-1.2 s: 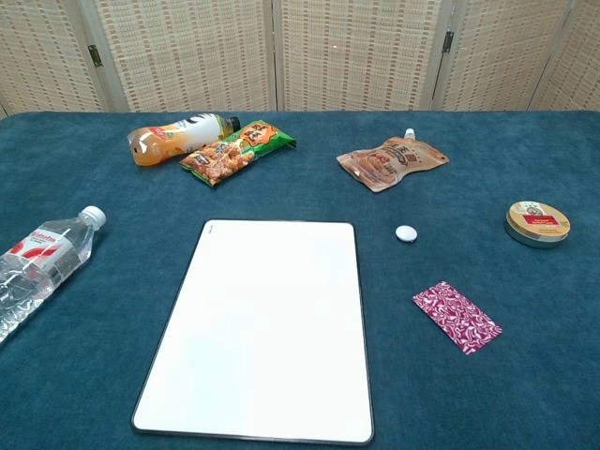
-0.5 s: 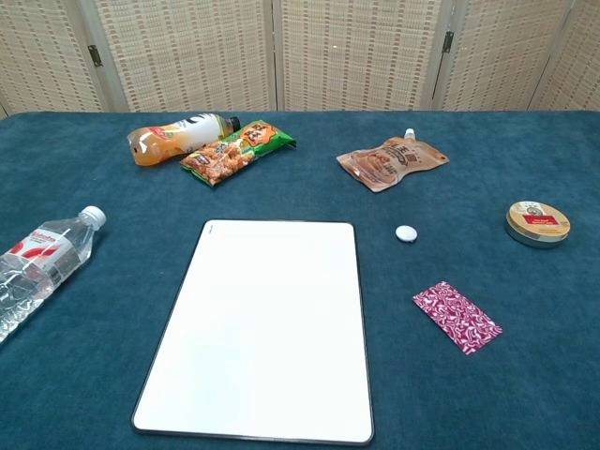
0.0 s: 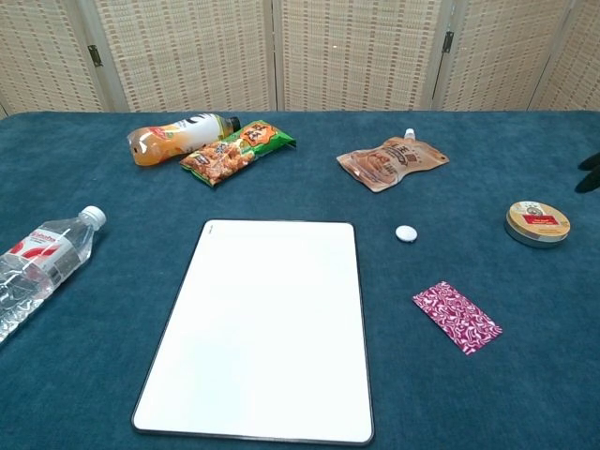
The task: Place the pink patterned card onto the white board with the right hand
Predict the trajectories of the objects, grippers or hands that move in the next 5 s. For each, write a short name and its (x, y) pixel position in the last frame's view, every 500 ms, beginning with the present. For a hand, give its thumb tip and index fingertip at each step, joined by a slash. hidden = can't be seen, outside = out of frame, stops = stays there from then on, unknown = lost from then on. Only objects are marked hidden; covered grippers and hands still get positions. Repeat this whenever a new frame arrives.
pink patterned card: (457, 317) (457, 317) (457, 317) (457, 317) (459, 318) (462, 317) (449, 301) (387, 272) (322, 267) (305, 278) (305, 278)
right robot hand: (598, 281)/(577, 189) (527, 323)/(456, 242) (496, 348)/(421, 268) (494, 357)/(421, 281) (492, 355)/(426, 287) (491, 349)/(430, 288) (473, 330)/(417, 276) (408, 298)/(359, 249) (350, 281)/(303, 226) (364, 265)/(313, 200) (429, 239)/(395, 201)

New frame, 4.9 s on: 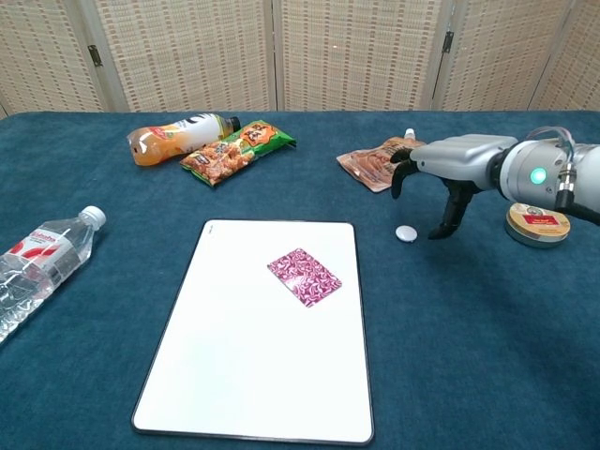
small round white magnet: (406, 233) (406, 233) (405, 232) (405, 233) (402, 233) (377, 233) (326, 242) (306, 264) (309, 272) stops
right robot hand: (430, 236)/(395, 197) (422, 248)/(398, 219) (413, 239)/(398, 222) (413, 240)/(399, 225) (410, 241)/(395, 225) (385, 242)/(369, 225) (334, 252)/(317, 234) (315, 272)/(296, 254) (328, 267)/(299, 243) (403, 225)/(362, 181) (578, 177)/(534, 113)

